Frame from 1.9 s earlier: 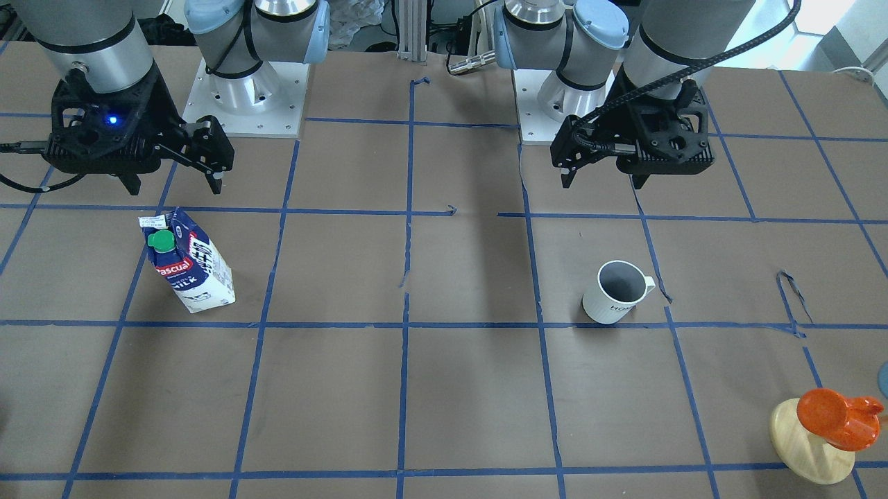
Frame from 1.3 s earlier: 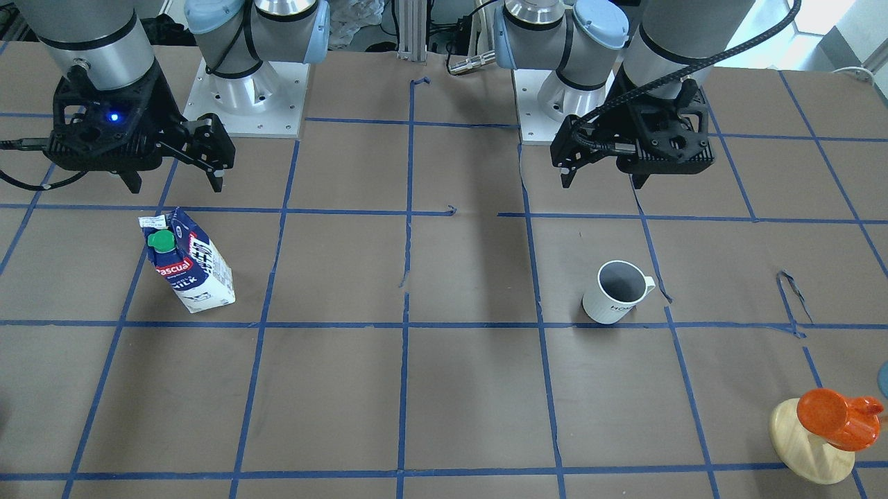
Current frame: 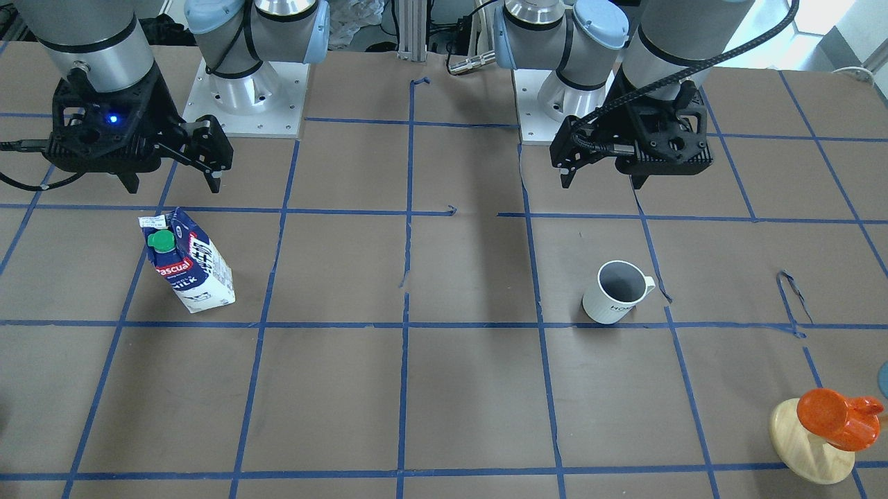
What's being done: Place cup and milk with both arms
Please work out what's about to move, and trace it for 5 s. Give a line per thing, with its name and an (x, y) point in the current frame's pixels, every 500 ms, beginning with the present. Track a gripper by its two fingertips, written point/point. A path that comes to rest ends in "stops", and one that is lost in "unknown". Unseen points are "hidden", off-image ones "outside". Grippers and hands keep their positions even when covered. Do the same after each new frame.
white mug: (615, 292) (615, 292) (615, 292) (615, 292) (615, 292) (615, 292) (615, 292) (614, 292) (613, 290) (611, 290) (593, 302)
robot's left gripper: (631, 184)/(566, 184) (630, 184)/(566, 184) (630, 184)/(566, 184) (630, 184)/(566, 184) (630, 184)/(566, 184) (622, 192)/(560, 192) (619, 238)/(567, 234) (615, 267)/(566, 260) (605, 276)/(573, 272) (590, 277)/(587, 277) (586, 287)/(584, 286)
robot's right gripper: (213, 187)/(139, 187) (211, 188)/(137, 187) (203, 197)/(128, 195) (173, 221)/(99, 220) (196, 228)/(129, 235) (197, 235)/(133, 244) (189, 236)/(130, 245) (195, 239)/(139, 248) (194, 242)/(141, 250) (186, 246)/(149, 252) (173, 252)/(147, 256)

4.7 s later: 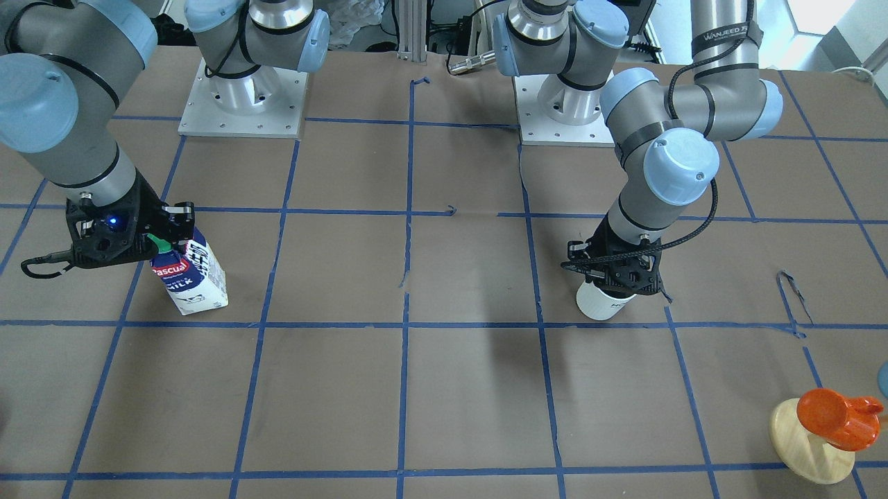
blue and white milk carton: (185, 265) (176, 273) (170, 279) (171, 282) (177, 289) (185, 300) (209, 317) (267, 346) (304, 355) (329, 362) (340, 367)
white mug: (609, 290) (581, 312) (541, 337) (472, 370) (434, 383) (419, 381) (408, 380) stops
robot's left gripper: (591, 279)/(588, 279) (570, 297)/(568, 297) (507, 329)/(505, 329) (431, 362)/(429, 362) (389, 361)/(387, 361) (392, 361)/(375, 357) (438, 351)/(380, 340) (515, 291)/(454, 276) (564, 239)/(503, 226) (585, 221)/(525, 212) (604, 204)/(540, 200)
robot's right gripper: (180, 249)/(154, 253) (167, 253)/(140, 257) (163, 256)/(136, 259) (166, 258)/(140, 261) (166, 262)/(140, 265) (168, 266)/(141, 268) (197, 292)/(170, 292) (260, 326)/(234, 324) (312, 340)/(286, 335) (337, 341)/(311, 339) (353, 342)/(327, 341)

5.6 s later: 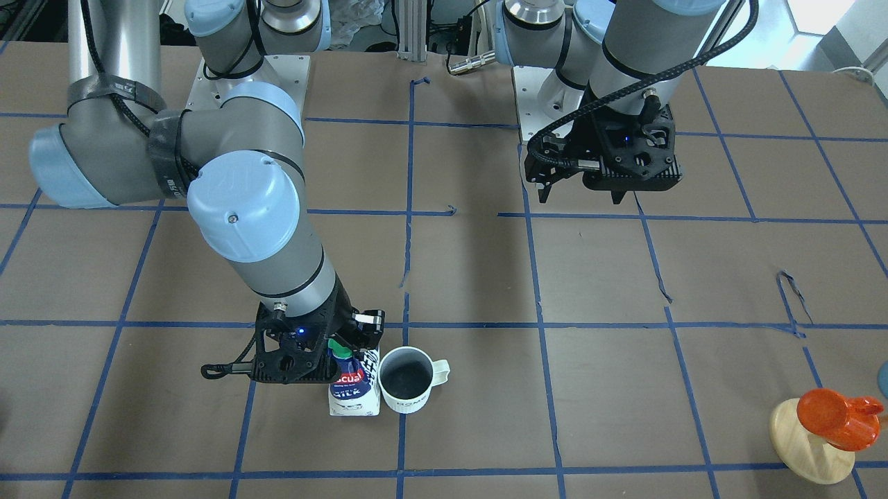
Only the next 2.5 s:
robot's right gripper: (360, 353)/(329, 353) (366, 338)/(300, 338) (306, 274)/(236, 268) (265, 227)/(197, 216) (269, 206)/(198, 203) (271, 199)/(200, 199)

